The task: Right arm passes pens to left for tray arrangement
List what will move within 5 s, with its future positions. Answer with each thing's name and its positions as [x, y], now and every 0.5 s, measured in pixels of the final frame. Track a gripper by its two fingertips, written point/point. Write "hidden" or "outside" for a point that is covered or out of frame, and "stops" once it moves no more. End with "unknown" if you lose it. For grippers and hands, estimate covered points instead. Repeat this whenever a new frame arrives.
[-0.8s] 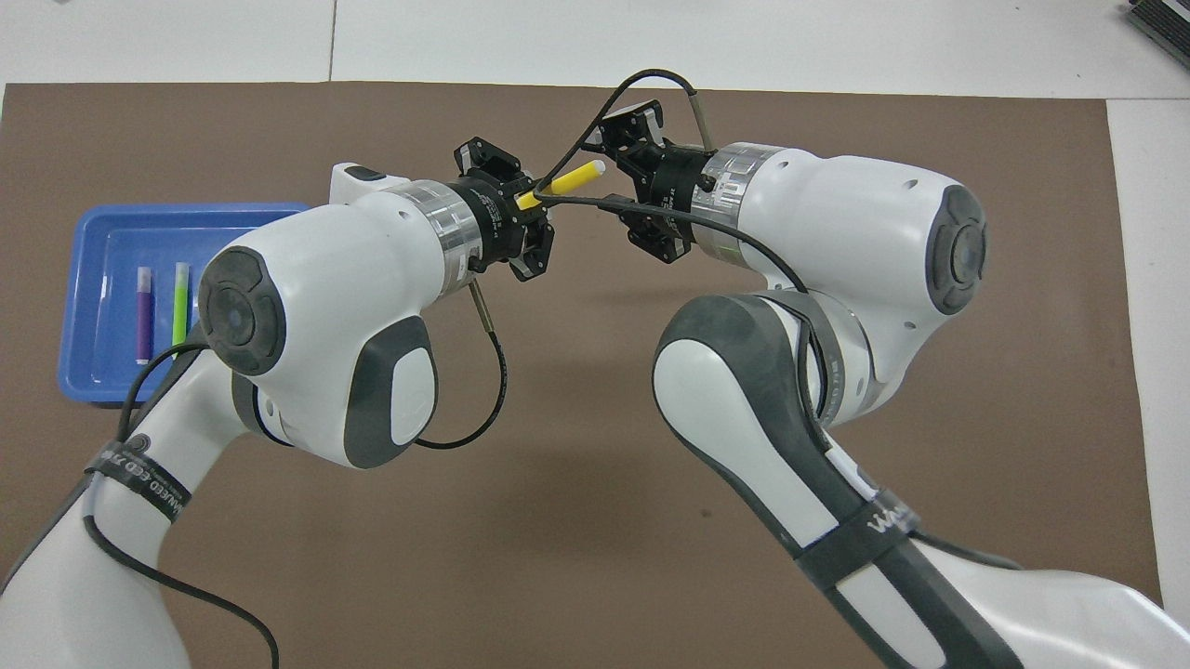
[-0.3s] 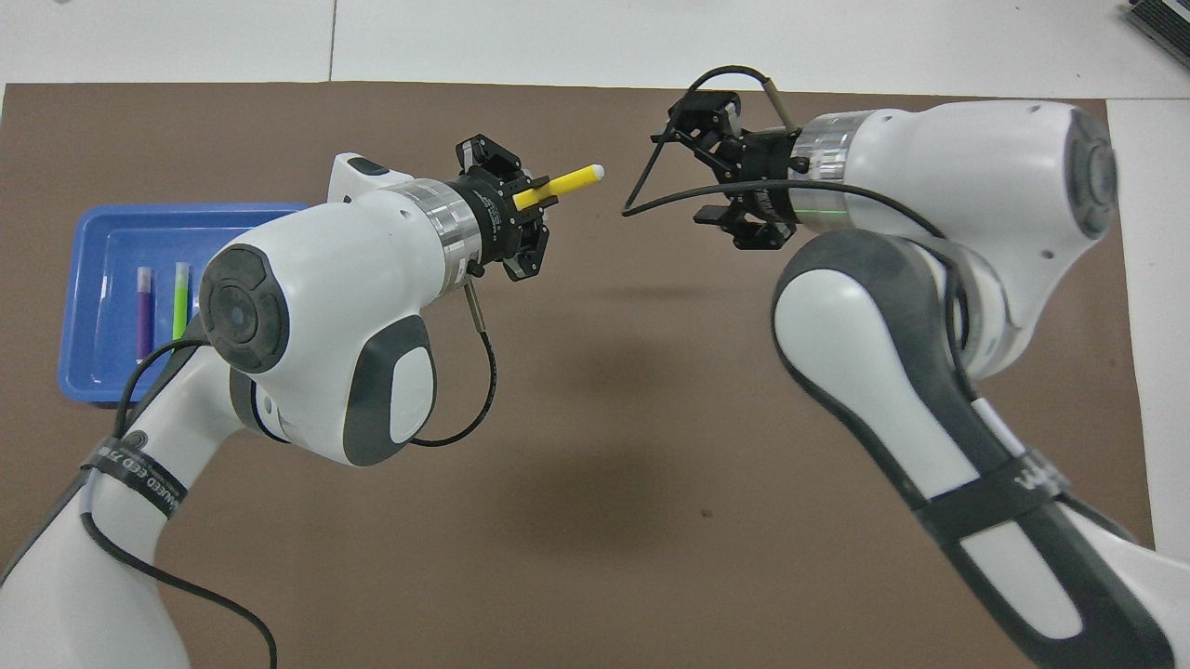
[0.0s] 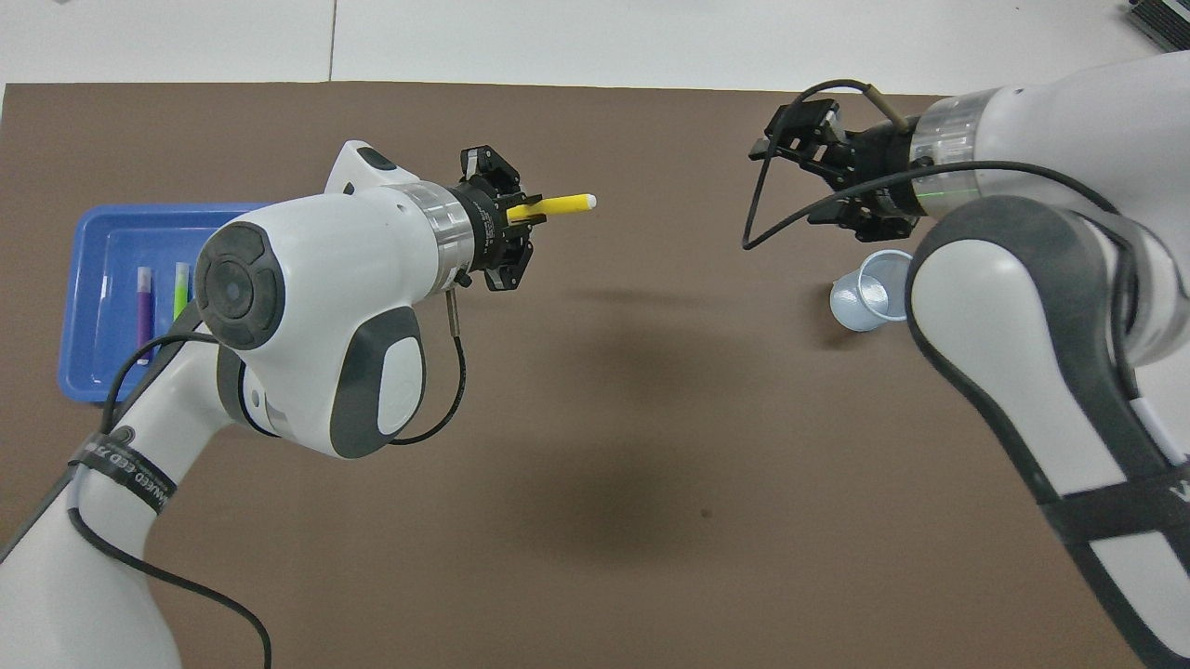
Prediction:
yellow pen: [535, 208] [481, 261] [356, 294] [238, 288] [209, 297] [212, 309] [235, 312] [244, 314] [242, 316] [217, 318] [194, 322]
robot's left gripper: [533, 195]/[536, 211] [487, 245]/[483, 260] [372, 288]/[360, 297] [230, 282]/[215, 286] [217, 294]/[202, 294] [212, 308]/[198, 309] [237, 306]/[224, 308] [252, 310]/[239, 312] [263, 307]/[226, 314] [251, 282]/[179, 293] [218, 268]/[133, 280]
robot's right gripper: [811, 213]/[758, 154] [1033, 259]/[957, 242] [1100, 287]/[1021, 277] [1085, 328]/[1001, 318] [1101, 316]/[1015, 311] stops

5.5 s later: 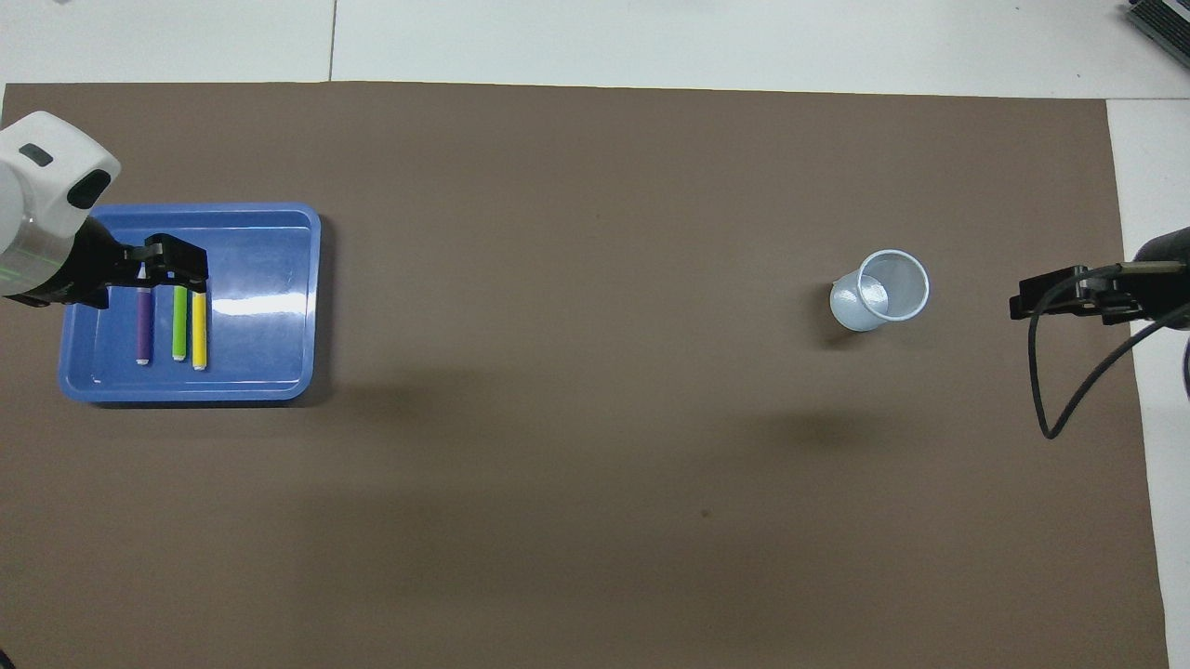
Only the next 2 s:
robot's left gripper: [195, 280]/[103, 296] [181, 327]/[79, 345] [205, 329]/[101, 343] [234, 320]/[133, 331] [239, 316]/[139, 325]

